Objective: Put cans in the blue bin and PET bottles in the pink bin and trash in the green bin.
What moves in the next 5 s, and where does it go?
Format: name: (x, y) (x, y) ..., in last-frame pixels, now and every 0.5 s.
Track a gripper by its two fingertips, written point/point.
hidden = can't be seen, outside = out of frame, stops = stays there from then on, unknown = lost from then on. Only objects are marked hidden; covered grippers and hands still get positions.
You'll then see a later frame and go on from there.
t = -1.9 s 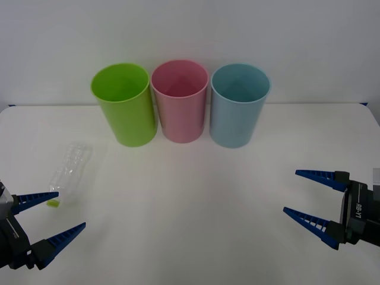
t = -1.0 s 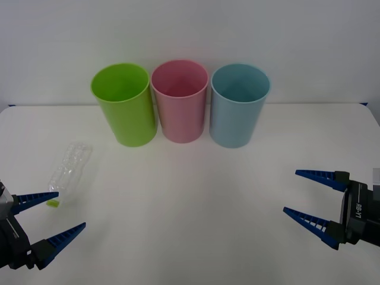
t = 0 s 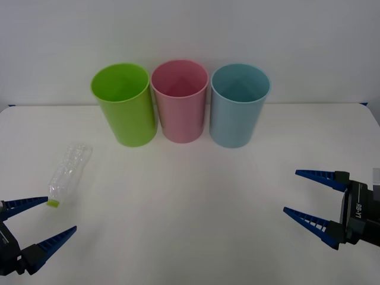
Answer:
robot's left gripper: (74, 229)/(47, 201) (64, 214)/(33, 199) (47, 187)/(12, 176) (31, 182)/outside (43, 163)/(9, 156) (60, 167)/(31, 161) (64, 174)/(37, 170) (74, 170)/(46, 167) (79, 168)/(47, 166) (83, 173)/(52, 172) (82, 166)/(68, 166)

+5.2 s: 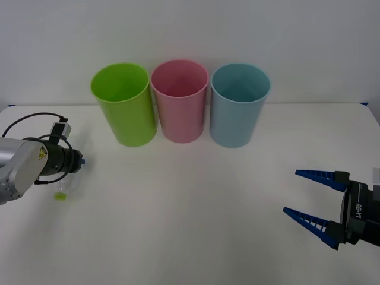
clear PET bottle with green cap: (72, 166) (70, 166) (71, 159) (83, 128) (95, 97) (110, 64) (137, 26) (157, 13) (168, 24) (174, 27) (178, 51)
robot's left gripper: (80, 162)/(75, 162) (78, 161)/(75, 161) (82, 152)/(80, 152) (100, 135)/(98, 134) (104, 103)/(102, 102) (121, 52)/(119, 51) (150, 10)/(147, 9) outside (180, 6)/(177, 5) (189, 9)/(173, 4) (197, 10)/outside

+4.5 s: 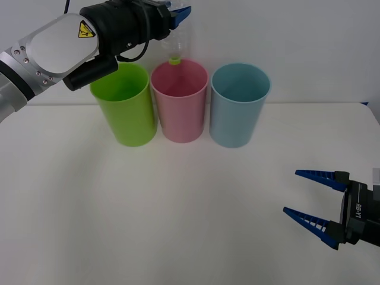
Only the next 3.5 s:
clear PET bottle with green cap: (175, 27) (178, 53) (182, 79) (185, 100) stops
robot's left gripper: (189, 9)/(172, 3) (197, 10)/outside (191, 13)/(160, 1) (155, 32)/(126, 16) (104, 75)/(79, 56) (75, 132)/(55, 112) (73, 183)/(54, 161) (80, 226)/(56, 204)

